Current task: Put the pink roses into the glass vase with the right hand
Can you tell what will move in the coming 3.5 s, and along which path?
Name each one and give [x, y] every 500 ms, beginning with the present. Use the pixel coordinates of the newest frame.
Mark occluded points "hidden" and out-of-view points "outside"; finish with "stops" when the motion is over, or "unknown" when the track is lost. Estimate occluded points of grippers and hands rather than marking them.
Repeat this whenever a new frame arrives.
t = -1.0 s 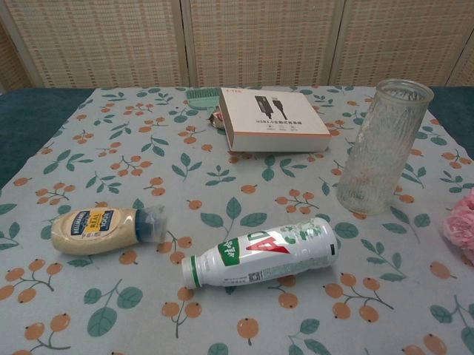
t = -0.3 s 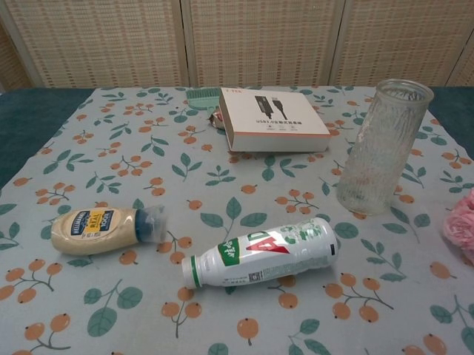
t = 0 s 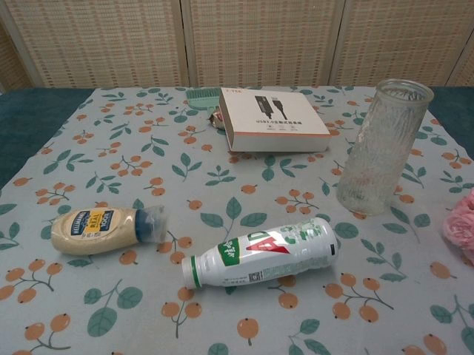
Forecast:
pink rose bouquet: [461, 225] [458, 223] [463, 186] hidden [438, 35] [419, 26] [425, 35] [417, 50]

